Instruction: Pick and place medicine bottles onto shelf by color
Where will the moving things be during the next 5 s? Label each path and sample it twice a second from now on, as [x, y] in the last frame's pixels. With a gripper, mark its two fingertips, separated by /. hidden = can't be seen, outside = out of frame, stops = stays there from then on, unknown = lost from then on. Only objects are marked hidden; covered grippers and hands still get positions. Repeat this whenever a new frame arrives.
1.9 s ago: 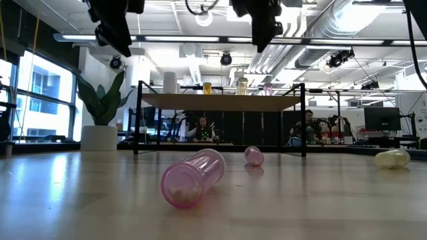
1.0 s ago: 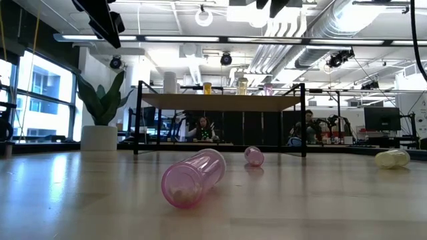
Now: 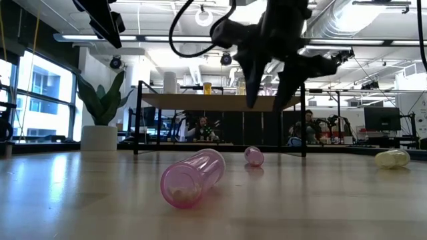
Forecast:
small pink medicine bottle: [254, 156] [254, 156] [255, 156] [252, 143] [225, 60] hidden hidden hidden hidden hidden hidden
robot's left gripper: [118, 47]/[112, 34] [118, 47]/[112, 34] [119, 47]/[112, 34] [119, 47]/[112, 34] [123, 44]/[117, 31] outside outside outside outside outside outside
robot's right gripper: [252, 108]/[274, 113] [253, 141]/[277, 147] [245, 158]/[268, 165] [256, 159]/[262, 161] [220, 66]/[226, 72] outside outside outside outside outside outside

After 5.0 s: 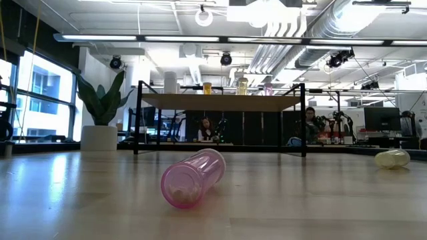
small pink medicine bottle: hidden hidden [197, 7] [192, 10] [187, 14] [191, 9] [194, 7] [194, 8] [194, 8] [200, 8] [209, 7]
robot's left gripper: outside outside [202, 5]/outside [192, 13]/[192, 6] [189, 17]/[189, 10] [194, 10]/[195, 3] [198, 6]/outside [198, 7]/[199, 1] [198, 7]/[199, 0] [197, 10]/outside [188, 10]/outside

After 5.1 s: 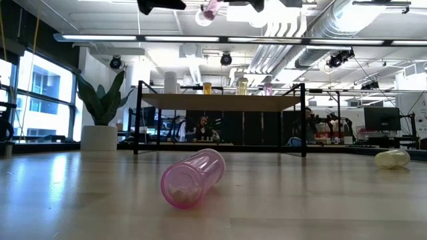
small pink medicine bottle: [213, 7] [237, 27] [261, 48] [278, 64] [281, 70] [273, 82] [272, 86] stops
robot's left gripper: [186, 7]/outside [177, 5]/outside [178, 9]/outside [176, 15]/[181, 6] [175, 16]/[181, 8] [174, 17]/[181, 9] stops
robot's right gripper: outside/[217, 0] [242, 1]/[246, 7] [272, 28]/[276, 30] [267, 64]/[269, 67] [279, 61]/[281, 63] [266, 76]/[268, 77] [267, 79]/[269, 81] stops

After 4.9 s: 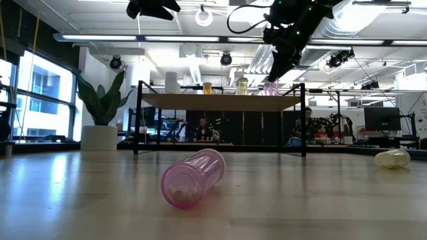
robot's left gripper: [173, 19]/[180, 11] [173, 18]/[180, 11] [173, 19]/[179, 11] [173, 19]/[179, 12] [168, 21]/[174, 14] [153, 9]/outside [147, 12]/[147, 2] [149, 5]/outside outside outside outside
robot's right gripper: [269, 82]/[271, 83] [269, 82]/[271, 83] [270, 82]/[272, 83] [265, 77]/[268, 78] [260, 49]/[264, 53] [262, 25]/[269, 36] [300, 34]/[313, 47] [395, 40]/[401, 54] outside outside outside

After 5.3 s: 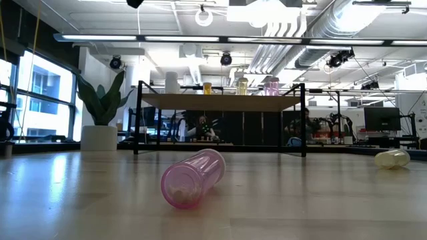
orange medicine bottle: hidden hidden hidden hidden hidden hidden hidden hidden hidden [212, 16] [195, 1]
robot's right gripper: outside outside outside outside outside outside outside outside [272, 29]/[279, 44] [209, 4]/[214, 17] outside

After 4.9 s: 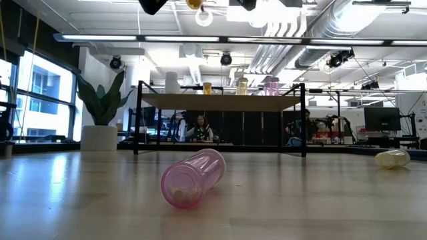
orange medicine bottle: [195, 1] hidden hidden hidden hidden hidden hidden hidden hidden hidden [224, 15]
robot's left gripper: outside outside outside outside outside outside outside outside outside [213, 3]/outside [228, 27]/[231, 23]
robot's right gripper: outside outside outside outside outside outside outside outside/[225, 1] outside outside outside/[225, 2]

